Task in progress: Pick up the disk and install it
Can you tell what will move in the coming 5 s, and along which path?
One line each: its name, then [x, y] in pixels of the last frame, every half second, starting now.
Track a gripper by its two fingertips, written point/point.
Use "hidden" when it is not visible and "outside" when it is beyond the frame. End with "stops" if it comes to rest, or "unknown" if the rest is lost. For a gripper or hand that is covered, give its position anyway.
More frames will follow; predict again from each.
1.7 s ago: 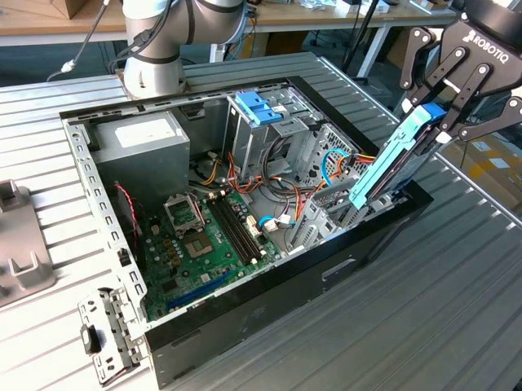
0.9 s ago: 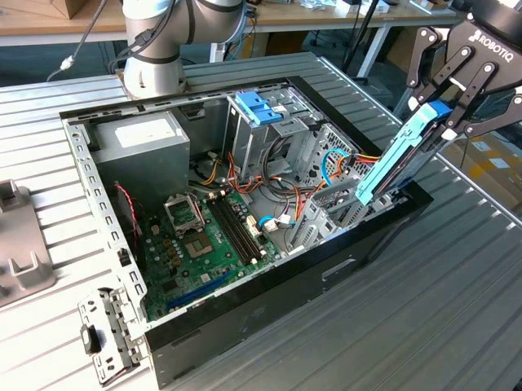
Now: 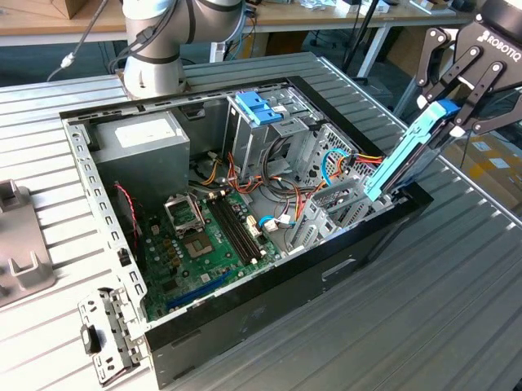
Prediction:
hard disk in blue caddy: [423, 145] [424, 145] [425, 145] [425, 145] [423, 144] [420, 144] [415, 146] [408, 148] [400, 150] [397, 150] [393, 151]
gripper: [419, 126]/[436, 141] [420, 126]/[437, 141] [420, 126]/[437, 141] [420, 126]/[437, 141] [418, 124]/[435, 139] [415, 125]/[432, 141] [409, 128]/[425, 143] [401, 130]/[418, 146] [393, 132]/[410, 149] [386, 133]/[402, 149] [381, 133]/[397, 149]

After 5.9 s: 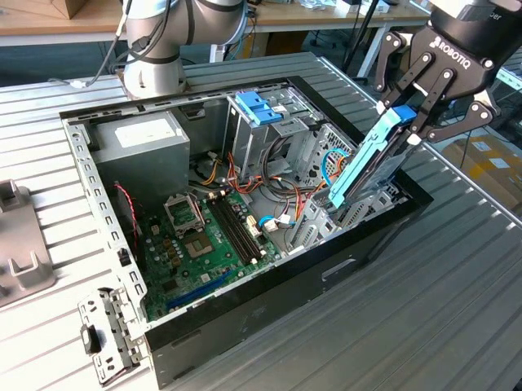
hard disk in blue caddy: [386, 152] [384, 152] [382, 152] [380, 152] [377, 152] [373, 153] [370, 154] [368, 155] [366, 158] [364, 160] [363, 162]
gripper: [380, 133]/[396, 149] [378, 134]/[394, 150] [376, 135]/[392, 151] [374, 135]/[390, 151] [370, 135]/[386, 150] [366, 134]/[381, 150] [363, 136]/[378, 152] [362, 139]/[376, 154] [360, 141]/[374, 157] [358, 144]/[372, 159] [357, 146]/[371, 161]

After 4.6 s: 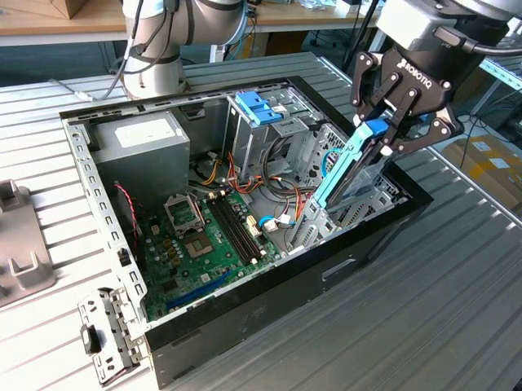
hard disk in blue caddy: [364, 160] [363, 162] [362, 164] [361, 166] [360, 167] [359, 169] [358, 170] [357, 172] [357, 173] stops
gripper: [358, 144]/[372, 159] [357, 146]/[371, 162] [356, 148]/[370, 163] [355, 150]/[368, 165] [354, 151]/[368, 166] [353, 153]/[367, 168] [352, 154]/[366, 169] [352, 155]/[365, 170] [351, 157]/[364, 172] stops

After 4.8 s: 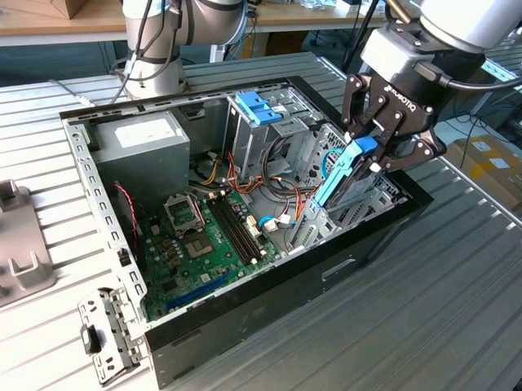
hard disk in blue caddy: [356, 175] [355, 177] [354, 178] [353, 179] [352, 180] [352, 180] [350, 183] [347, 186] [344, 189] [343, 191] [336, 201]

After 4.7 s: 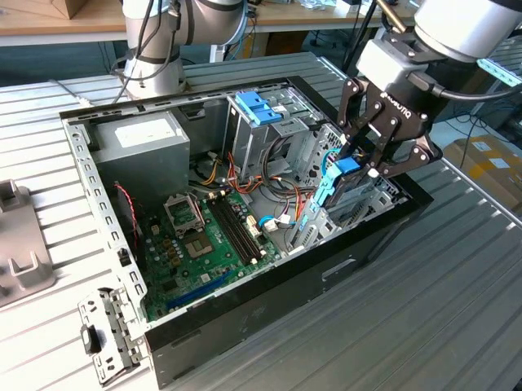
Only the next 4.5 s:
hard disk in blue caddy: [343, 191] [332, 208] [328, 214] stops
gripper: [346, 160]/[363, 179] [350, 152]/[367, 171] [352, 158]/[359, 165] [353, 165]/[353, 165] [355, 166]/[356, 166] [362, 163]/[363, 163] [369, 161]/[369, 161] [374, 159]/[374, 159] [380, 156]/[381, 156] [385, 154]/[386, 154]

